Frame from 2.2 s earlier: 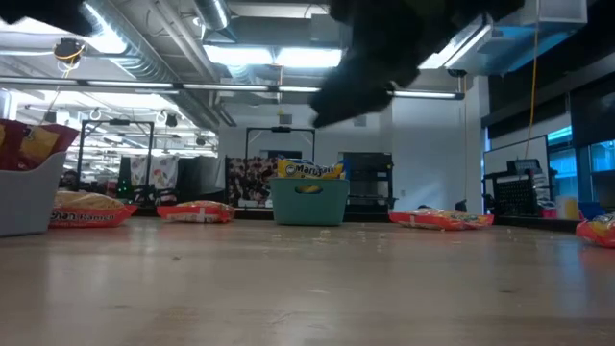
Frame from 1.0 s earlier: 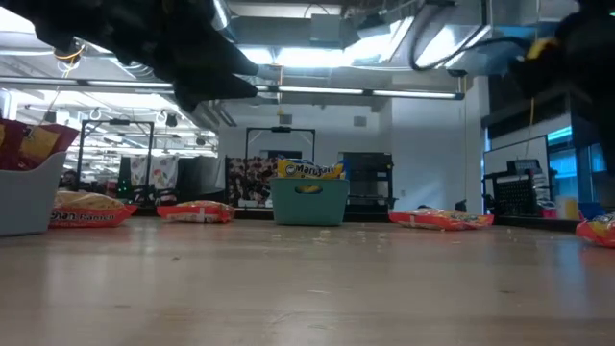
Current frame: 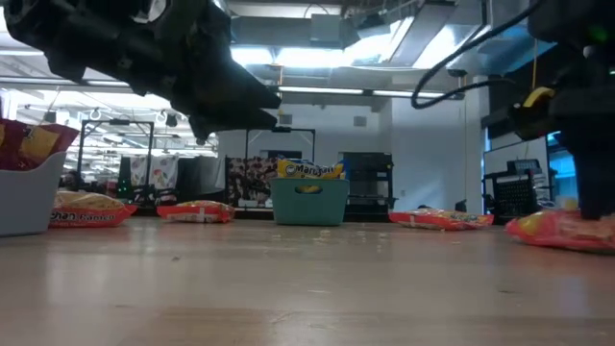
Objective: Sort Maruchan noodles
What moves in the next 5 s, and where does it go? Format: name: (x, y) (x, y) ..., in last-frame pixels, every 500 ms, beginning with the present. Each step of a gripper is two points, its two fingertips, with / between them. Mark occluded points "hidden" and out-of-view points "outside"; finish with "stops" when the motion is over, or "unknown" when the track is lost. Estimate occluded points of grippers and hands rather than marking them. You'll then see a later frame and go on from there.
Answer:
orange Maruchan ramen packet: (575, 232) (513, 229) (457, 227) (424, 226) (424, 226) (424, 227) (421, 228) (413, 228) (418, 228) (434, 228) (444, 225)
robot's left gripper: (277, 123)/(280, 106) (283, 114)/(288, 96) (284, 114)/(288, 96) (293, 100)/(298, 79) (317, 146)/(328, 132) (325, 149)/(338, 139) (337, 155)/(348, 136) (333, 182)/(347, 146) (383, 235)/(407, 199) (415, 234)/(438, 188) (419, 226)/(425, 214)
robot's right gripper: (592, 223)/(606, 229) (514, 221)/(522, 232) (444, 217)/(450, 233) (451, 158)/(450, 174) (455, 175)/(457, 197) (466, 167)/(445, 193) (478, 214)/(444, 231) (475, 240)/(436, 236) (503, 256)/(452, 246) (505, 256)/(452, 243) (516, 202)/(461, 211)

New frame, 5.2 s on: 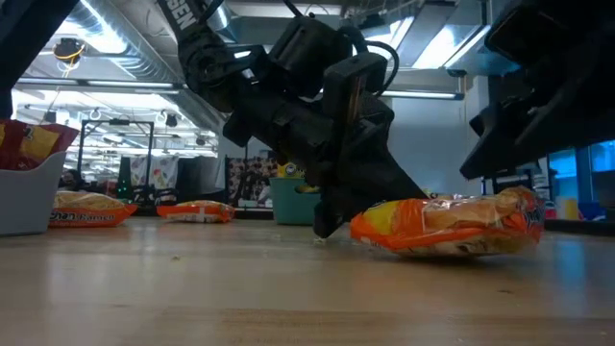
orange Maruchan ramen packet: (449, 224) (448, 220) (443, 206) (447, 191) (445, 177) (439, 163) (429, 145) (410, 123) (408, 108) (387, 69) (366, 31)
robot's left gripper: (422, 222)/(423, 220) (430, 190)/(430, 189) (429, 170)/(430, 170) (432, 163)/(433, 163) (433, 159)/(442, 155) (369, 110)/(373, 98) (338, 115)/(341, 100) (335, 120)/(347, 95) (336, 120)/(343, 90) (340, 112)/(347, 81) (359, 80)/(369, 39)
robot's right gripper: (518, 156)/(467, 178) (489, 101)/(470, 143) (460, 147)/(456, 194) (447, 173)/(439, 215) (443, 193)/(440, 203) (451, 180)/(447, 189) (422, 153)/(420, 161) (401, 128)/(399, 136) (396, 108)/(393, 115) (380, 61)/(377, 69) (357, 24)/(355, 34)

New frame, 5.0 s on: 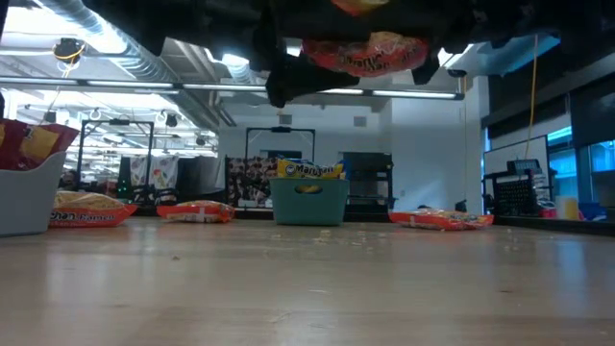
orange Maruchan ramen packet: (366, 31) (364, 23) (363, 24) (362, 33) (361, 42) (362, 46) (389, 29) (506, 19) hidden hidden hidden
robot's left gripper: (359, 80)/(369, 39) (366, 56)/(371, 31) (363, 64)/(366, 51) (358, 80)/(360, 69) (356, 83)/(358, 73) (354, 84)/(356, 73) (327, 81)/(327, 61) (319, 76)/(317, 56) stops
robot's right gripper: (357, 24)/(355, 34) (355, 10)/(353, 23) outside/(365, 27) outside/(372, 9) (354, 31)/(349, 67) (347, 69)/(346, 79) (367, 64)/(364, 71) (491, 43)/(482, 51) outside outside outside

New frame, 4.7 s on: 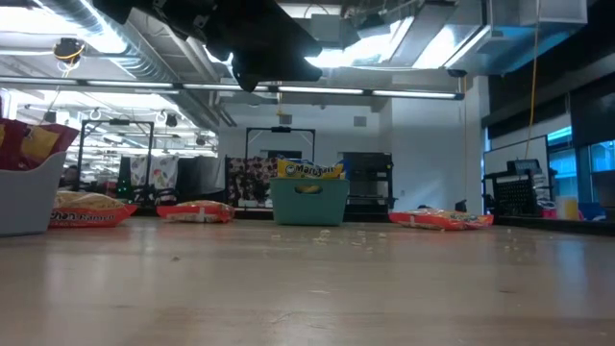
orange Maruchan ramen packet: (441, 219) (441, 219) (441, 219) (441, 219) (441, 219) (441, 219) (433, 220) (413, 223) (392, 225) stops
robot's left gripper: (321, 74)/(320, 53) (321, 74)/(320, 53) (321, 74)/(320, 53) (321, 74)/(320, 53) (305, 98)/(302, 83) (276, 140)/(270, 128) (280, 134)/(276, 119) (282, 130)/(279, 115) (284, 130)/(281, 116) (321, 141)/(327, 128) (328, 194)/(337, 189)
robot's right gripper: outside outside outside outside (546, 106)/(546, 110) (428, 166)/(439, 168) (439, 207)/(446, 206) (426, 216)/(427, 216) (383, 195)/(382, 195) (432, 167)/(433, 170) (450, 223)/(462, 241)

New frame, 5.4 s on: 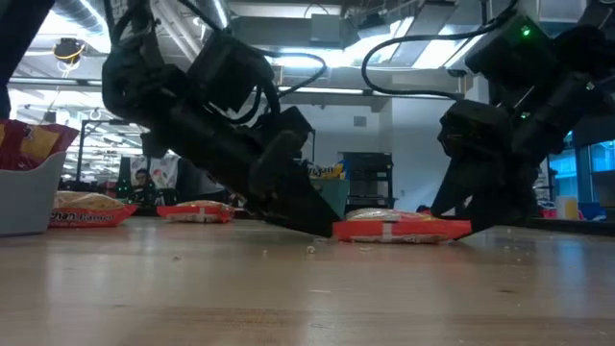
orange Maruchan ramen packet: (400, 226) (401, 225) (401, 224) (401, 223) (393, 219) (389, 215) (381, 213) (374, 199) (391, 182) (407, 147) (438, 101)
robot's left gripper: (332, 234)/(341, 231) (336, 237)/(340, 233) (343, 182)/(350, 180) (336, 245)/(343, 247) (336, 244)/(343, 247) (338, 243)/(345, 245) (330, 216)/(336, 218) (288, 192)/(288, 192) (291, 188)/(291, 185) (294, 185)/(295, 181) (297, 181)/(299, 176)
robot's right gripper: (432, 214)/(450, 238) (413, 213)/(432, 240) (408, 210)/(427, 237) (404, 204)/(423, 233) (380, 211)/(399, 242) (373, 214)/(386, 234) (377, 221)/(382, 227) (375, 200)/(378, 207) (394, 169)/(394, 173) (411, 150)/(410, 152) (449, 84)/(448, 86)

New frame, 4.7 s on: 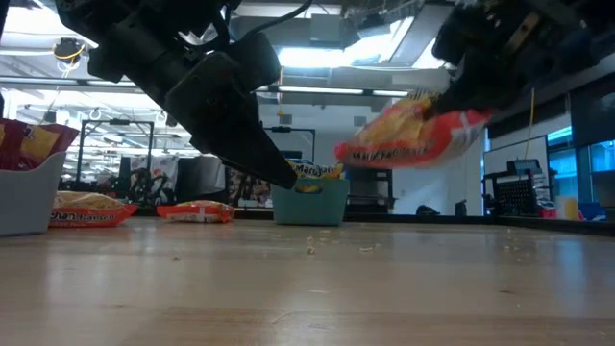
orange Maruchan ramen packet: (413, 133) (455, 81) (562, 15) hidden hidden hidden hidden hidden hidden hidden hidden
robot's left gripper: (294, 185)/(295, 181) (299, 179)/(300, 174) (302, 174)/(305, 168) (305, 171)/(307, 165) (305, 172)/(308, 164) (305, 172)/(308, 164) (305, 172)/(308, 165) (305, 172)/(308, 165) (305, 172)/(308, 165) (305, 172)/(308, 165) (298, 162)/(302, 151)
robot's right gripper: (424, 122)/(424, 123) (473, 68)/(472, 70) outside outside outside outside outside outside outside outside outside/(598, 15)

